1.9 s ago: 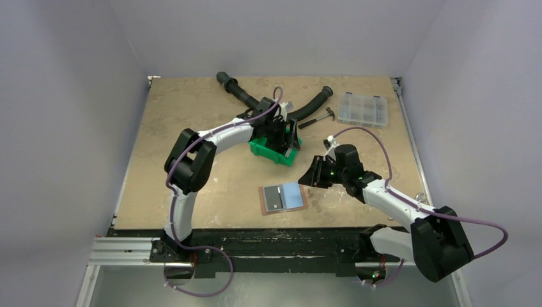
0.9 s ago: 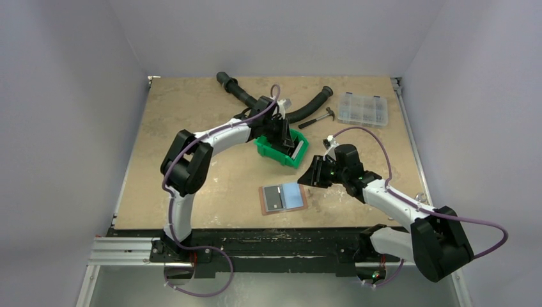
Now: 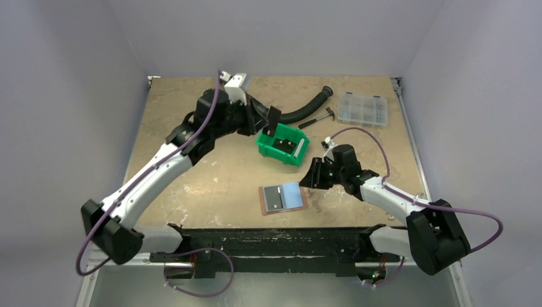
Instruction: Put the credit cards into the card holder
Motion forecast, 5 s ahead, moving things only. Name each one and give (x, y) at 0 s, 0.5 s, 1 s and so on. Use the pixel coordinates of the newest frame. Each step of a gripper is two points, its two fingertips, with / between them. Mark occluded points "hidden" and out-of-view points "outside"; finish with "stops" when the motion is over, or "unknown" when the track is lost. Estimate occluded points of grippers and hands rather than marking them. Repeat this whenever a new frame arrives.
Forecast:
black credit card: (273, 120) (274, 165) (275, 201) (276, 201) (277, 201) (279, 200) (281, 199) (281, 197) (281, 196) (284, 196) (289, 196)
robot's left gripper: (268, 121)/(268, 121) (268, 200)/(268, 200) (270, 201)/(270, 201) (271, 201)/(271, 201) (273, 200)/(273, 200) (275, 200)/(275, 200) (276, 198)/(276, 198) (277, 197)/(277, 197) (277, 196)/(277, 196) (277, 196)/(277, 196) (288, 194)/(289, 194)
robot's right gripper: (299, 183)/(305, 184) (294, 190)/(294, 190) (296, 192)/(296, 192) (296, 192)/(296, 192) (297, 191)/(297, 191) (298, 192)/(298, 192) stops

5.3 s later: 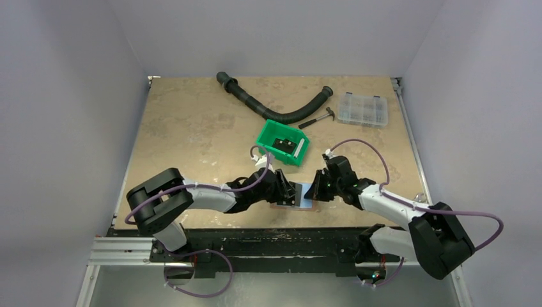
robot's left gripper: (288, 194)/(296, 192) (283, 191)/(302, 191) (292, 190)/(310, 192) (295, 197)/(310, 196) (289, 197)/(305, 198) (294, 198)/(309, 199) (292, 198)/(307, 200) (261, 185)/(280, 187) (260, 194)/(275, 195) (270, 195)/(284, 196) (273, 193)/(285, 191)
robot's right gripper: (306, 196)/(306, 196) (308, 194)/(314, 195) (307, 194)/(312, 195) (304, 196)/(308, 197) (305, 196)/(311, 198) (304, 196)/(310, 198) (301, 190)/(311, 193) (310, 185)/(323, 188) (314, 192)/(321, 193) (316, 194)/(316, 194) (310, 193)/(311, 193)

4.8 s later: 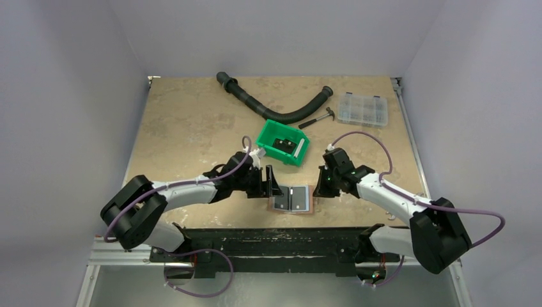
robot's left gripper: (270, 196)/(283, 195) (286, 194)/(297, 192) (293, 199)/(304, 198) (293, 198)/(302, 197) (291, 198)/(294, 198) (289, 197)/(289, 197) (284, 194)/(287, 194) stops
robot's right gripper: (314, 194)/(314, 194) (299, 192)/(299, 192) (303, 191)/(312, 193) (306, 192)/(306, 192) (297, 196)/(297, 196) (292, 198)/(292, 198) (291, 199)/(291, 199) (291, 198)/(291, 198) stops

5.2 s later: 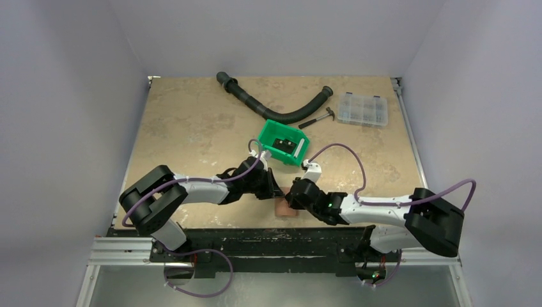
robot's left gripper: (284, 196)/(284, 196) (284, 197)/(284, 197) (285, 198)/(285, 198) (284, 195)/(286, 195) (283, 213)/(283, 213) stops
robot's right gripper: (287, 199)/(287, 199) (289, 206)/(293, 206) (285, 201)/(296, 202) (294, 215)/(304, 215) (292, 211)/(298, 211) (297, 211)/(298, 211) (296, 208)/(296, 208) (289, 207)/(289, 207) (287, 210)/(287, 210) (285, 206)/(285, 206) (290, 194)/(297, 195)

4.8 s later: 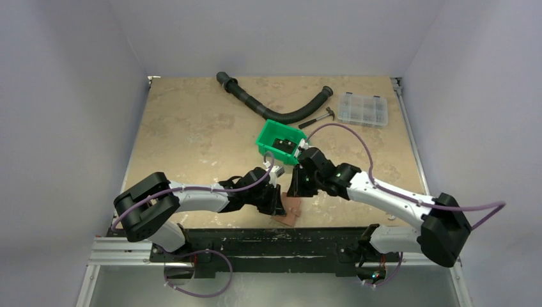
robot's right gripper: (288, 194)/(291, 194) (290, 208)/(300, 209) (292, 209)/(301, 211) (294, 210)/(298, 210) (296, 209)/(296, 209) (291, 203)/(291, 203) (285, 205)/(285, 205) (284, 207)/(284, 207) stops

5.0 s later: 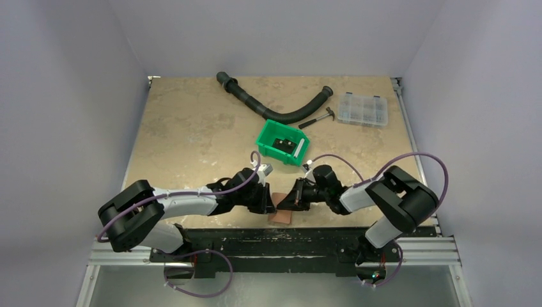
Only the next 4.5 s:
brown leather card holder: (281, 209) (281, 208) (282, 207) (285, 206) (287, 206) (287, 206) (280, 207) (246, 201) (204, 191) (204, 192)
robot's left gripper: (276, 211)/(276, 211) (273, 212)/(273, 212) (273, 212)/(273, 212) (271, 208)/(271, 208) (271, 210)/(276, 210) (271, 209)/(276, 210) (261, 194)/(267, 195) (251, 174)/(258, 175) (222, 163)/(232, 162) (208, 159)/(222, 157)
robot's right gripper: (280, 209)/(280, 209) (281, 206)/(281, 206) (275, 205)/(275, 205) (279, 187)/(289, 190) (291, 201)/(309, 204) (293, 201)/(298, 202) (289, 204)/(293, 204) (254, 193)/(257, 194) (207, 180)/(216, 181) (244, 173)/(262, 170)

